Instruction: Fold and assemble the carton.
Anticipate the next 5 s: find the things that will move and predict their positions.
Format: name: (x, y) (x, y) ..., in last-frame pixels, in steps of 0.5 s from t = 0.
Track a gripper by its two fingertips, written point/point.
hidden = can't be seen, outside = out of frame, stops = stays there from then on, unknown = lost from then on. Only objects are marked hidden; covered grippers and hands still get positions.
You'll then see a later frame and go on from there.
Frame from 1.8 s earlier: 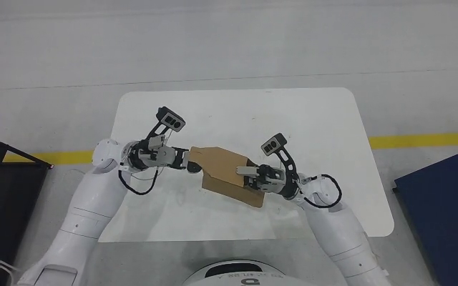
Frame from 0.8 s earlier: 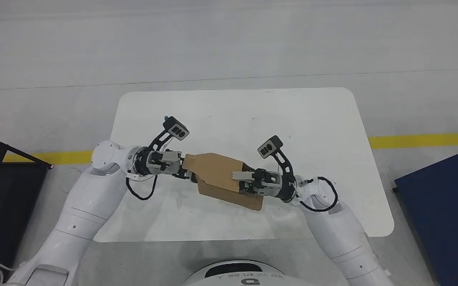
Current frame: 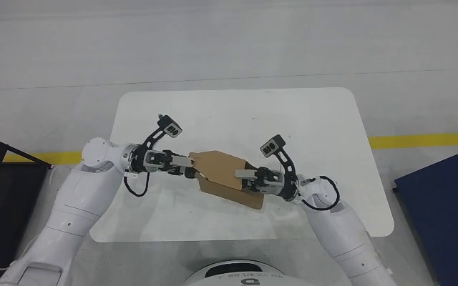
robot's left gripper: (203, 168)/(192, 162) (195, 166)/(167, 151) (193, 168)/(151, 143) (202, 171)/(166, 146) (207, 172)/(174, 147) (211, 176)/(181, 149) (211, 175)/(186, 151) (211, 172)/(200, 158) (204, 168)/(201, 162) (198, 181)/(190, 161) (203, 177)/(199, 161)

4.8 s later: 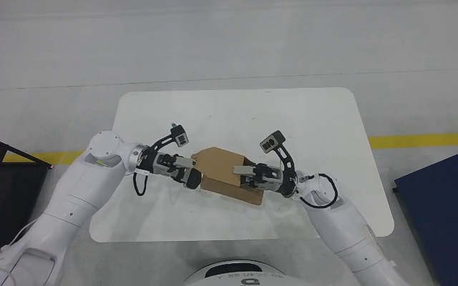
brown cardboard carton: (228, 175) (235, 176) (235, 177) (235, 178) (238, 176) (243, 173) (251, 171) (261, 169) (264, 164) (261, 157) (261, 155)
robot's left gripper: (201, 181)/(194, 163) (206, 179)/(208, 167) (209, 179)/(215, 169) (214, 177)/(219, 169) (213, 176)/(217, 167) (187, 157)/(182, 141) (185, 155)/(179, 138) stops
robot's right gripper: (232, 168)/(232, 168) (237, 168)/(237, 169) (243, 170)/(242, 170) (239, 172)/(239, 172) (238, 171)/(238, 171) (246, 165)/(245, 166) (241, 172)/(241, 172) (256, 165)/(257, 165) (258, 168)/(258, 168) (241, 163)/(269, 140) (262, 159)/(300, 148)

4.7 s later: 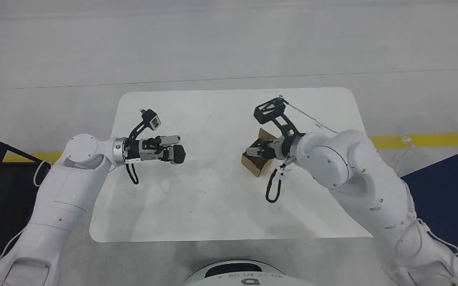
robot's left gripper: (185, 155)/(179, 138) (186, 150)/(184, 138) (230, 147)/(240, 149) (251, 158)/(259, 157) (230, 138)/(233, 132) (230, 138)/(233, 132) (230, 138)/(233, 132) (235, 151)/(242, 146) (245, 157)/(254, 152) stops
robot's right gripper: (245, 154)/(283, 133) (261, 157)/(301, 146) (282, 155)/(297, 159) (307, 161)/(314, 168) (298, 159)/(309, 166) (295, 154)/(309, 164) (282, 164)/(295, 169) (274, 163)/(288, 167) (270, 162)/(282, 164) (267, 156)/(283, 161) (265, 160)/(277, 162)

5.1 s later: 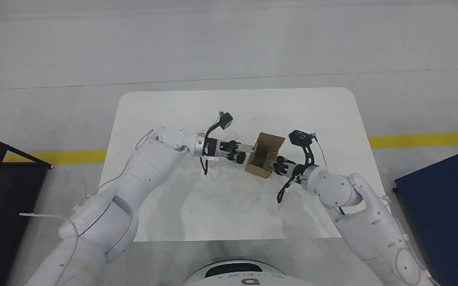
robot's left gripper: (245, 157)/(253, 149) (224, 137)/(234, 131) (219, 134)/(230, 130) (230, 156)/(252, 162) (241, 160)/(253, 163) (247, 158)/(248, 158) (231, 140)/(247, 145) (217, 121)/(241, 123) (225, 117)/(248, 117) (224, 115)/(247, 117) (226, 116)/(243, 123)
robot's right gripper: (265, 160)/(275, 162) (276, 158)/(276, 158) (278, 149)/(289, 158) (281, 161)/(287, 168) (271, 166)/(275, 170) (268, 166)/(273, 169) (280, 159)/(282, 163) (281, 158)/(285, 160) (279, 159)/(286, 158) (278, 158)/(286, 155) (252, 187)/(278, 163)

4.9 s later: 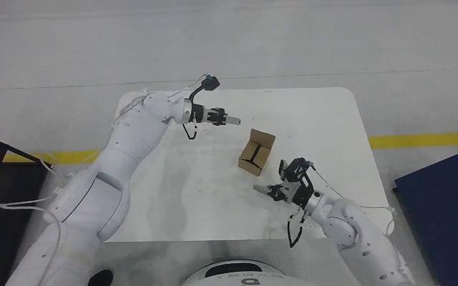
robot's left gripper: (223, 117)/(240, 123) (234, 115)/(257, 120) (241, 123)/(257, 137) (236, 131)/(252, 149) (236, 131)/(251, 152) (237, 128)/(252, 150) (230, 106)/(243, 112) (239, 121)/(253, 135) (244, 125)/(259, 148) (245, 128)/(260, 154) (246, 127)/(261, 153)
robot's right gripper: (253, 189)/(277, 163) (252, 180)/(282, 160) (261, 170)/(294, 154) (260, 174)/(291, 156) (275, 161)/(305, 149) (259, 161)/(289, 148) (260, 159)/(284, 147) (258, 164)/(276, 151) (258, 166)/(277, 152) (260, 169)/(278, 154) (257, 174)/(273, 157)

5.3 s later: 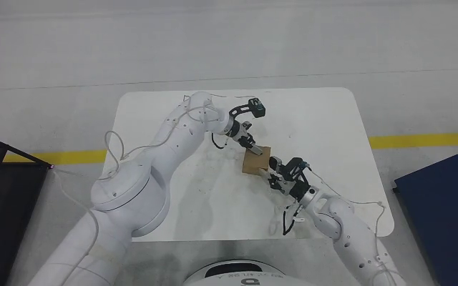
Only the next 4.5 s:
brown cardboard carton: (256, 160) (259, 158) (259, 158) (259, 158) (259, 158) (259, 158) (259, 159) (258, 154) (258, 149) (258, 149)
robot's left gripper: (247, 128)/(261, 154) (246, 125)/(260, 150) (226, 94)/(244, 109) (214, 87)/(218, 97) (222, 109)/(228, 124) (218, 111)/(224, 125) stops
robot's right gripper: (257, 170)/(270, 158) (270, 165)/(283, 154) (270, 171)/(297, 146) (254, 177)/(277, 138) (252, 179)/(266, 136) (249, 173)/(254, 141) (255, 170)/(257, 141) (255, 155)/(255, 147) (251, 153)/(254, 138) (251, 161)/(259, 129)

